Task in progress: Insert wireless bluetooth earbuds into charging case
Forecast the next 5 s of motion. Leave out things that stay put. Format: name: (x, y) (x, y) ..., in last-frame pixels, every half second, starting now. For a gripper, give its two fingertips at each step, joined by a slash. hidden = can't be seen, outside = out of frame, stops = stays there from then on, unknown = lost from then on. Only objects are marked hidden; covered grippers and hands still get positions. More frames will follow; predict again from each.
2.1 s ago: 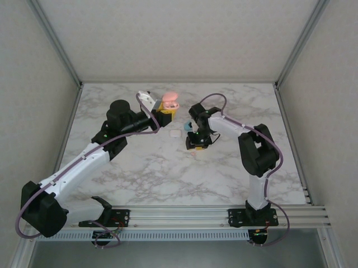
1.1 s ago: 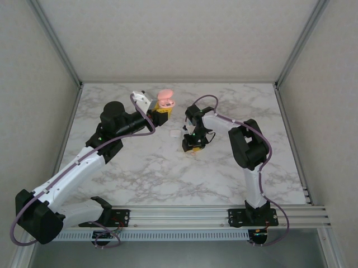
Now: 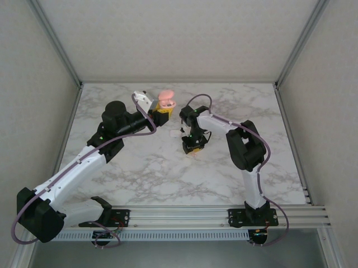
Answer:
pink charging case: (167, 100) (167, 100) (167, 100) (168, 100) (171, 101) (177, 103) (182, 104) (185, 104) stops
robot's left gripper: (166, 102)/(171, 108) (166, 102)/(171, 108) (166, 102)/(171, 108) (166, 102)/(171, 108) (169, 104)/(174, 110) (176, 104)/(180, 109) (183, 107)/(187, 113) stops
robot's right gripper: (189, 153)/(194, 151) (191, 155)/(195, 153) (190, 155)/(195, 153) (191, 155)/(194, 153) (194, 130)/(197, 130) (198, 110)/(201, 111) (186, 103)/(188, 104) (181, 103)/(183, 104) stops

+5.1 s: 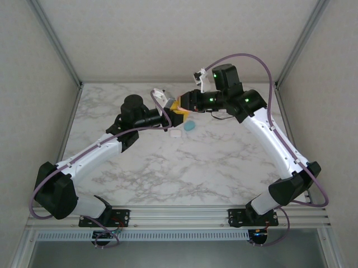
robot's right gripper: (179, 103)/(182, 103) (179, 102)/(183, 102) (179, 102)/(182, 102) (178, 101)/(183, 101) (180, 101)/(184, 101) (182, 103)/(187, 103) (183, 97)/(189, 97) (178, 99)/(183, 99) (179, 101)/(184, 101) stops

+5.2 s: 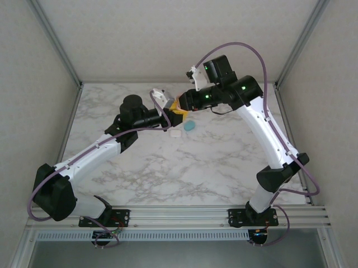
pink charging case: (184, 103) (184, 105) (184, 104) (183, 103) (183, 102) (184, 104) (184, 106) (186, 107) (188, 109) stops
robot's left gripper: (184, 105)/(187, 111) (185, 108)/(187, 115) (184, 107)/(186, 114) (182, 104)/(186, 111) (181, 104)/(185, 111) (181, 105)/(185, 111) (184, 107)/(187, 114) (187, 108)/(188, 115) (188, 111)/(189, 118) (189, 115)/(188, 122) (189, 114)/(189, 121)

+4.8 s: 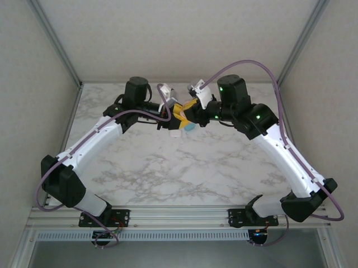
pink charging case: (188, 112) (188, 111) (188, 110) (186, 104) (186, 105) (185, 108) (187, 112) (193, 137) (192, 143) (186, 147) (182, 149)
robot's left gripper: (189, 115)/(189, 121) (189, 116)/(188, 122) (189, 114)/(189, 121) (185, 107)/(187, 114) (185, 107)/(187, 114) (184, 107)/(187, 114) (186, 112)/(189, 118) (192, 136)/(195, 141) (192, 140)/(196, 145) (183, 140)/(190, 149) (148, 116)/(163, 123)
robot's right gripper: (183, 110)/(185, 107) (181, 116)/(183, 109) (181, 117)/(185, 104) (188, 110)/(194, 101) (192, 80)/(203, 80) (187, 98)/(195, 98) (208, 111)/(218, 114) (205, 130)/(212, 136) (210, 129)/(218, 135) (224, 127)/(233, 135) (248, 130)/(264, 135)

